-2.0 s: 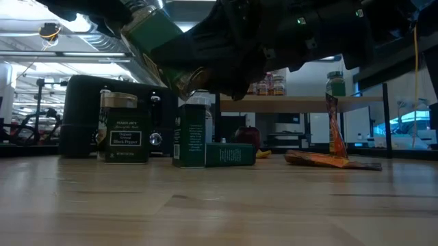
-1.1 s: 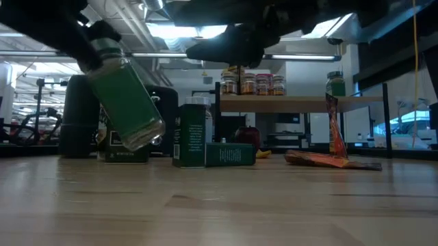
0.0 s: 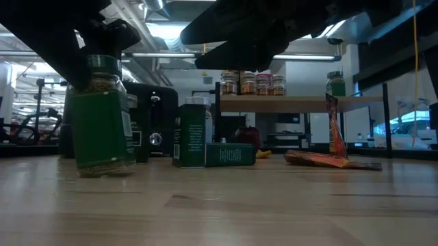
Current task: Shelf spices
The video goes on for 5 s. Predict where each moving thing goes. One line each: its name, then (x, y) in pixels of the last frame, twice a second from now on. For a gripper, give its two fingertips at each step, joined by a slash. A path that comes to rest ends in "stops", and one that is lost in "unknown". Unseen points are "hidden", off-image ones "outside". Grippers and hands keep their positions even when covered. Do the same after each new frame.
green-labelled oregano jar: (102, 118) (114, 120) (114, 120) (114, 120) (114, 120) (116, 120) (116, 119) (113, 119) (110, 119) (108, 118) (106, 118)
robot's left gripper: (119, 94)/(87, 89) (136, 95)/(107, 89) (152, 44)/(118, 35) (99, 28)/(59, 19) (95, 98)/(65, 106) (118, 112)/(99, 122) (130, 108)/(118, 119) (135, 105)/(125, 113) (135, 105)/(125, 113) (117, 113)/(99, 121) (107, 113)/(86, 118)
robot's right gripper: (183, 41)/(198, 66) (183, 41)/(198, 66) (185, 47)/(200, 71) (182, 45)/(197, 71) (142, 81)/(165, 101) (117, 66)/(142, 104) (113, 75)/(139, 110) (112, 74)/(140, 109) (76, 85)/(114, 120) (90, 106)/(127, 128) (107, 118)/(142, 130)

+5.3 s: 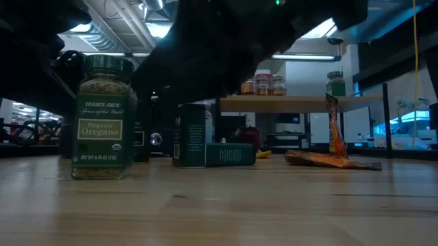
green-labelled oregano jar: (105, 118) (105, 118) (105, 118) (105, 118) (107, 118) (138, 77) (195, 21) (273, 27) (318, 59) (333, 68) (347, 77)
robot's left gripper: (107, 113)/(87, 118) (107, 114)/(87, 118) (107, 113)/(88, 117) (108, 112)/(89, 116) (108, 112)/(89, 116) (107, 113)/(88, 117) (107, 112)/(90, 116) (110, 112)/(93, 116) (113, 113)/(99, 116) stops
robot's right gripper: (134, 87)/(161, 104) (121, 60)/(148, 85) (98, 52)/(127, 80) (95, 69)/(123, 91) (91, 68)/(110, 82) (109, 43)/(127, 58) outside (259, 9)/(271, 10) (305, 47)/(319, 45) (328, 63)/(344, 60) (334, 67)/(351, 63)

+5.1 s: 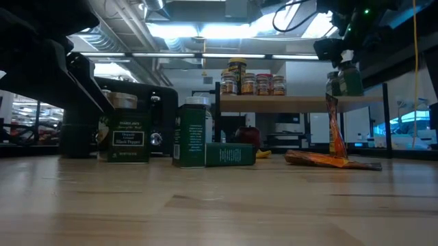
robot's left gripper: (113, 113)/(99, 115) (113, 113)/(99, 115) (112, 113)/(99, 115) (112, 113)/(98, 115) (112, 113)/(98, 115) (112, 113)/(98, 115) (112, 113)/(98, 115) (112, 113)/(98, 115) (112, 113)/(98, 115) (111, 114)/(97, 116) (122, 85)/(102, 86)
robot's right gripper: (333, 67)/(352, 63) (326, 53)/(344, 49) (333, 52)/(350, 53) (342, 78)/(360, 75) (343, 84)/(361, 80) (342, 85)/(360, 81) (334, 87)/(352, 84) (330, 90)/(347, 86) (333, 90)/(349, 85) (335, 88)/(351, 84) (298, 36)/(309, 45)

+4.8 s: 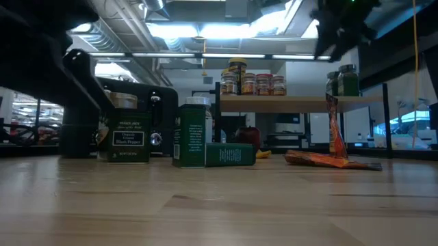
green black pepper tin: (189, 136) (189, 136) (189, 136) (189, 136) (188, 136) (185, 136) (179, 136) (195, 82) (272, 31) (308, 48) (320, 58)
robot's left gripper: (112, 110)/(95, 113) (145, 1)/outside outside outside outside outside outside outside outside outside outside
robot's right gripper: (315, 61)/(329, 63) (282, 24)/(291, 36) (243, 40)/(253, 53) (177, 36)/(192, 55) (166, 93)/(189, 93) (170, 112)/(197, 116) (173, 130)/(190, 129) (189, 73)/(201, 74) (279, 17)/(287, 18) (300, 47)/(309, 44) (315, 54)/(323, 51)

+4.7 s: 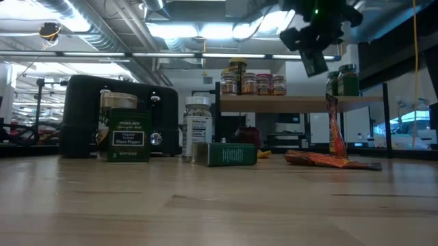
green black pepper tin: (313, 60) (324, 57) (329, 64) (331, 74) (333, 82) stops
robot's right gripper: (307, 57)/(316, 53) (320, 47)/(329, 44) (325, 74)/(334, 73) (325, 80)/(335, 78) (326, 77)/(337, 75) (325, 83)/(335, 81) (323, 85)/(339, 82) (320, 72)/(337, 69) (301, 51)/(315, 52) (295, 83)/(311, 82) (300, 89)/(315, 87)

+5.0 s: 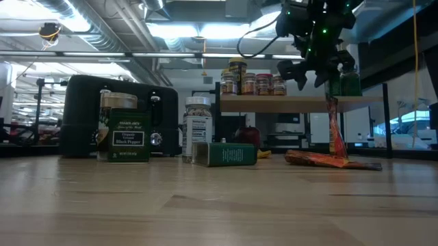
green black pepper tin: (129, 136) (129, 136) (129, 136) (129, 136) (129, 136) (129, 136) (129, 136) (129, 136) (129, 136) (128, 136) (125, 127)
robot's left gripper: outside outside outside outside outside outside (133, 1)/outside (145, 89)/(137, 94) (140, 114)/(132, 119) (137, 130)/(129, 134) (138, 122)/(130, 123)
robot's right gripper: (300, 89)/(315, 87) (305, 91)/(320, 87) (310, 92)/(325, 87) (312, 92)/(327, 87) (293, 66)/(307, 63) (255, 45)/(264, 52) (231, 96)/(241, 94) (233, 99)/(242, 96) (234, 100)/(242, 97) (233, 99)/(242, 97) (209, 89)/(219, 94)

